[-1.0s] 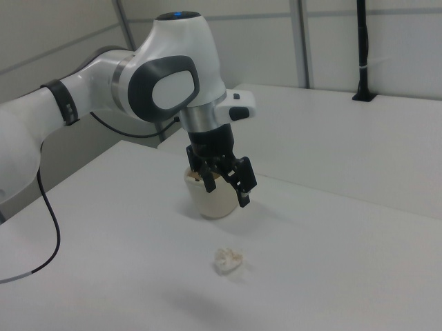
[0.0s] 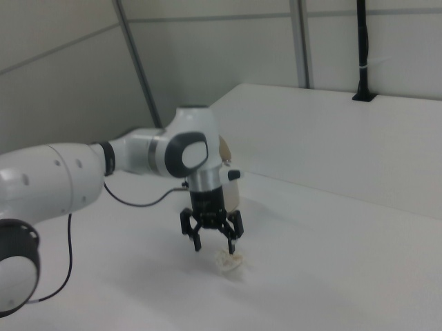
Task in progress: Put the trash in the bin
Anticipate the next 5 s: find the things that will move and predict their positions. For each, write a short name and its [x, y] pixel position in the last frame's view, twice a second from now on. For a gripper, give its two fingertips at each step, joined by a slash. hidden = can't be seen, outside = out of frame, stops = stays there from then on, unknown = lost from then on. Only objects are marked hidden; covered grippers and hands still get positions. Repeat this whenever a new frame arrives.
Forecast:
gripper: [232, 252]/[200, 250] [228, 259]/[214, 258] [223, 252]/[222, 252] [215, 210]/[214, 210] [201, 170]/[200, 170] [203, 172]/[194, 171] [217, 182]/[193, 177] [221, 193]/[191, 184] [229, 196]/[199, 185] stops

